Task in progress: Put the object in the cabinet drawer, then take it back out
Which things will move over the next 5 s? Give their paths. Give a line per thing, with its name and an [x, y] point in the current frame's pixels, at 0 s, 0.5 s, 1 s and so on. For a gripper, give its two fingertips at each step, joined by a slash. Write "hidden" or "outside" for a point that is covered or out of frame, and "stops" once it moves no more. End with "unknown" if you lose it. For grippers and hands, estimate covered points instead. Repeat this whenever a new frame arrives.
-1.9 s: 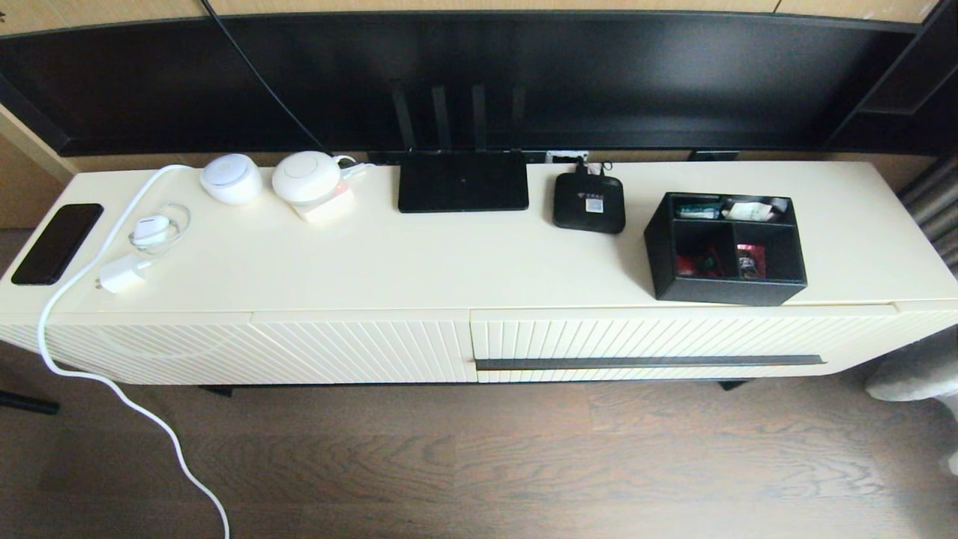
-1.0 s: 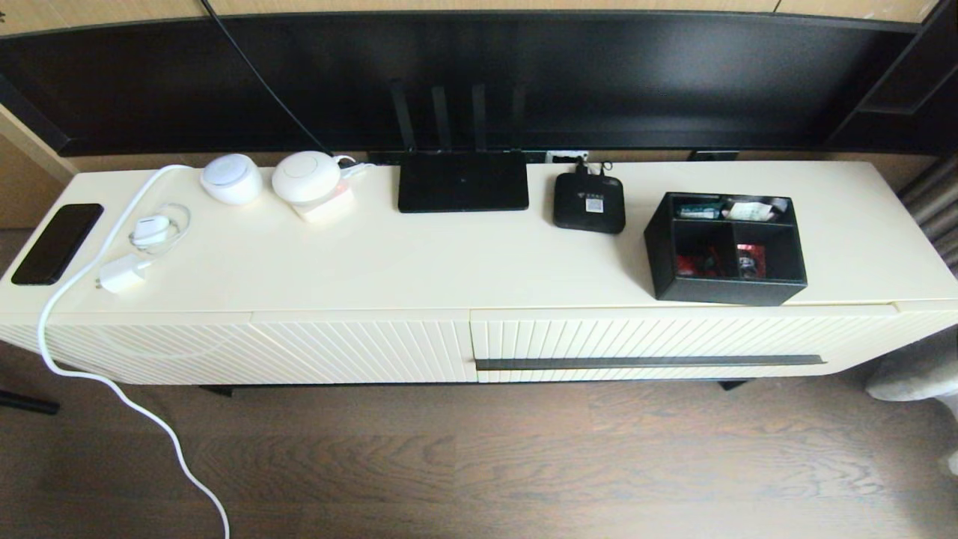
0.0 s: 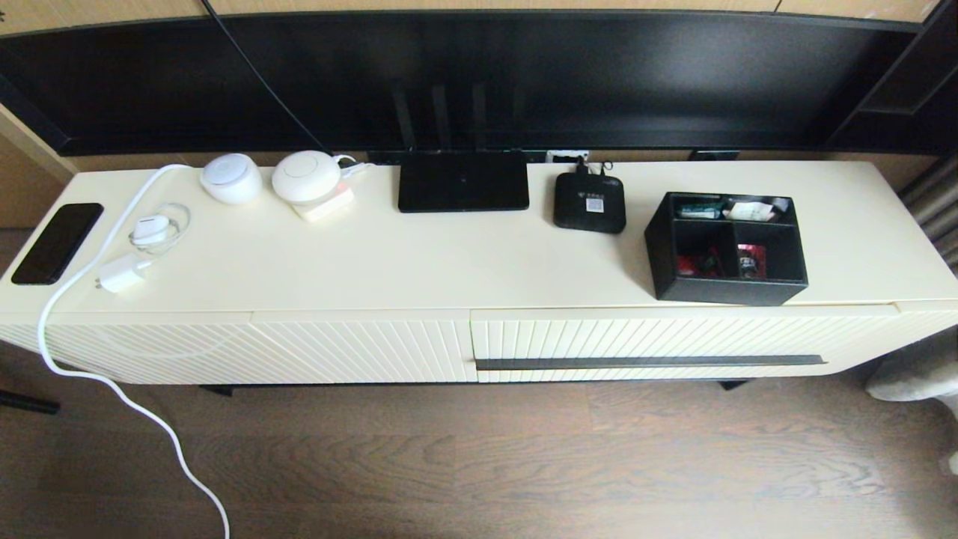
robot's right gripper: outside [798, 382]/[799, 380] [716, 405]/[716, 403] [700, 421]/[700, 419] [695, 435]/[694, 430] [690, 447]/[684, 399] [673, 437]/[668, 378] [670, 433]/[666, 371] [665, 429]/[661, 367] [664, 421]/[662, 360] [668, 435]/[665, 372]

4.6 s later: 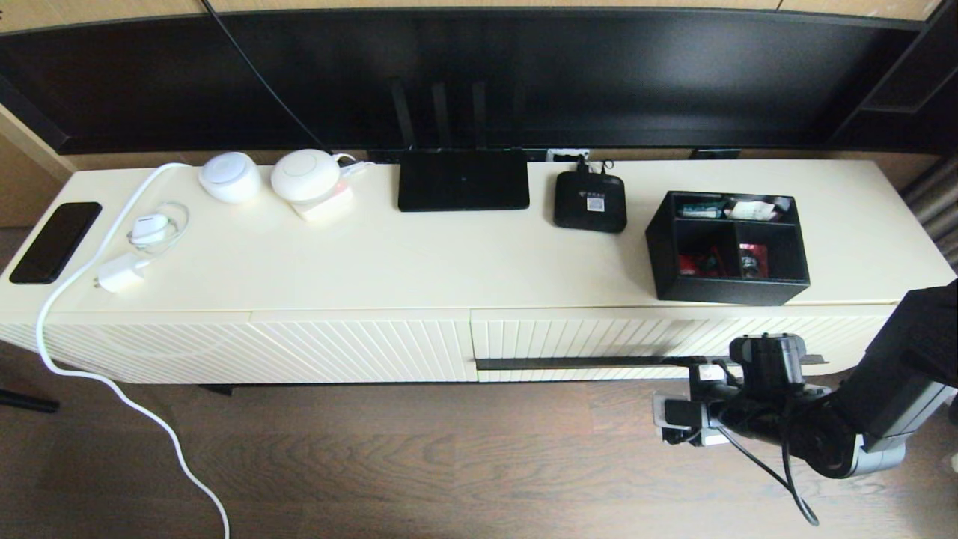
cream drawer with black handle: [671, 337] [674, 347] [678, 356] stops
robot's right gripper: [666, 425]/[663, 363] [671, 442]/[667, 378] [688, 475]/[680, 405] [709, 480]/[700, 403] [773, 481]/[757, 391] [860, 467]/[861, 460] [771, 394]/[773, 393] [713, 364]/[715, 363] [709, 348]/[710, 347] [704, 336]/[705, 336] [688, 334]/[689, 334]

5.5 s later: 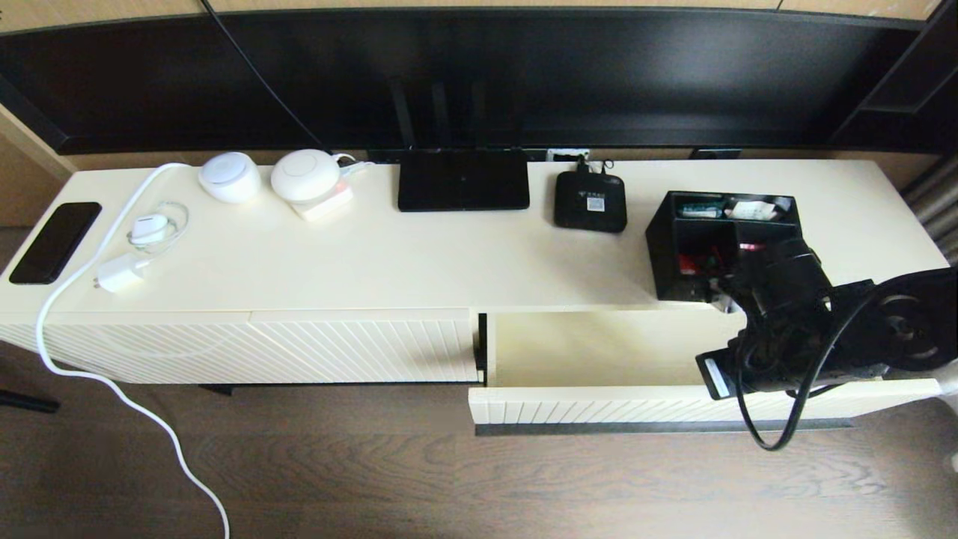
cream drawer with black handle: [683, 373] [686, 386] [690, 398] stops
robot's right gripper: [707, 375]/[709, 375] [724, 430]/[725, 429] [736, 470]/[737, 469] [744, 414]/[745, 413] [786, 305]/[788, 304] [765, 253]/[791, 254] [717, 246]/[781, 256] [691, 246]/[764, 255] [686, 241]/[757, 246] [686, 249]/[750, 255] [713, 256]/[717, 256]

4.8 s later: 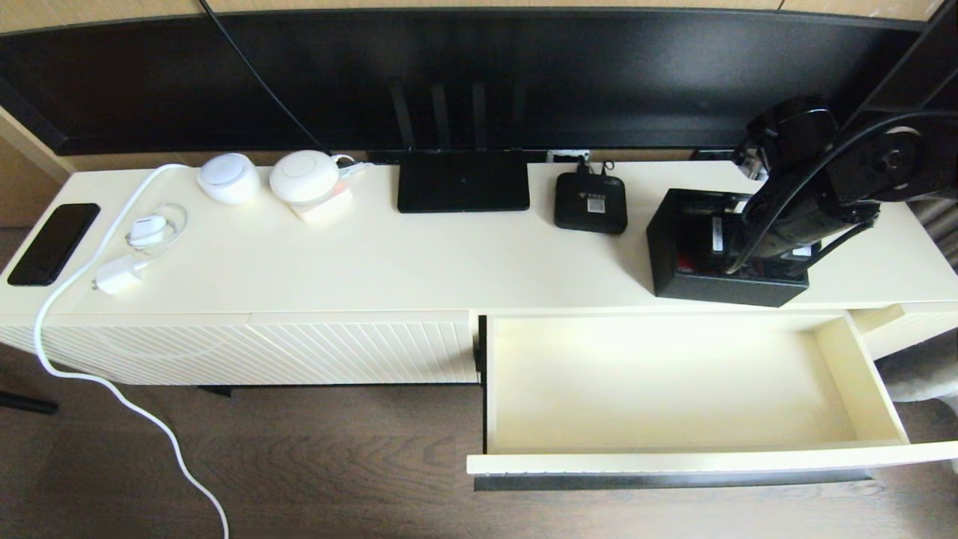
black compartment organizer box: [728, 247] [733, 251] [753, 295] [774, 341] [742, 361] [717, 371] [709, 372] [697, 384] [687, 393] stops
robot's right gripper: [698, 252]/[736, 256] [715, 259]/[719, 259] [736, 261]/[741, 261] [753, 344]/[759, 344] [718, 382]/[724, 382] [691, 375]/[696, 375] [692, 374]/[696, 373] [679, 387]/[684, 387] [670, 396]/[675, 395] [652, 393]/[689, 392] [672, 365]/[735, 361]

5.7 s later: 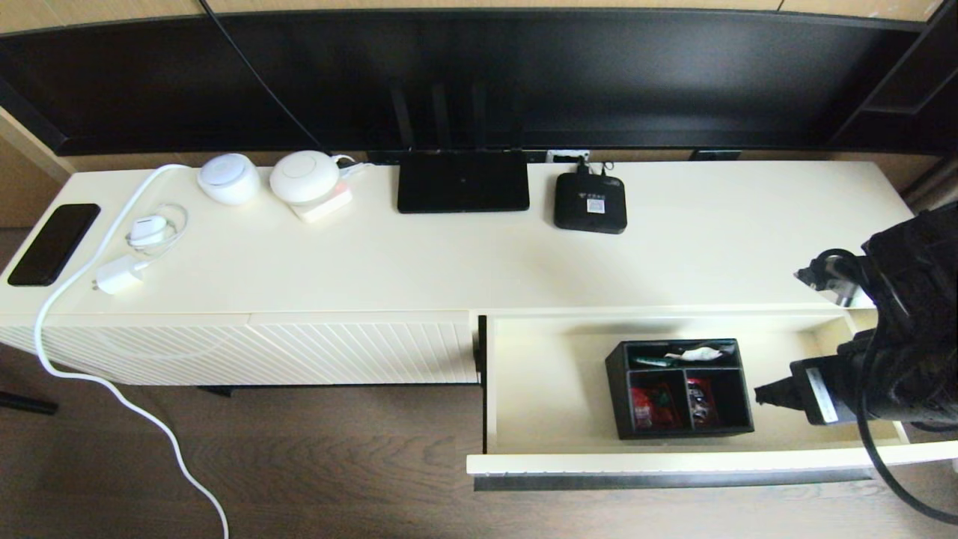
black compartment organizer box: [680, 389] [680, 389] [680, 389] [680, 389] [673, 366] [666, 342] [659, 318] [651, 299] hidden hidden hidden
cream drawer with black handle: [692, 400] [692, 400] [692, 400] [692, 400] [688, 386] [683, 372] [679, 358] [673, 346] [672, 342] stops
robot's right gripper: [755, 391]/[823, 383] [832, 469]/[833, 468] [781, 525]/[782, 523] [739, 523]/[740, 521] [714, 490]/[715, 488] [690, 439]/[692, 438] [676, 380]/[678, 379] [665, 348]/[666, 347] [660, 330]/[661, 329] [684, 359]/[685, 358] [748, 435]/[749, 434]

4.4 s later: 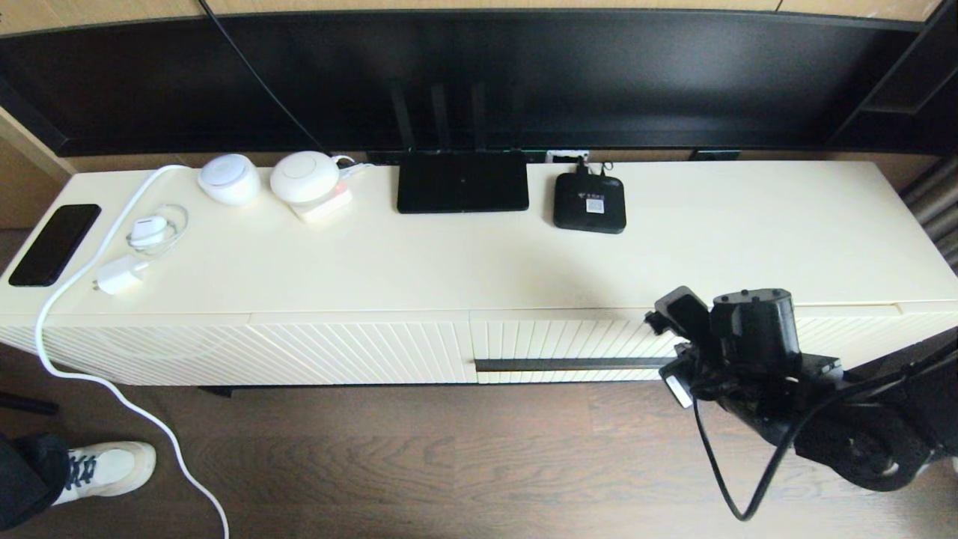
robot's right gripper: [676, 345]/[677, 345] [735, 419]/[736, 418] [794, 491]/[795, 489] [732, 491]/[733, 489] [682, 467]/[683, 465] [671, 471]/[668, 430] [638, 470]/[637, 406] [637, 463]/[638, 395] [631, 455]/[632, 387] [628, 446]/[628, 379] [621, 434]/[623, 369]

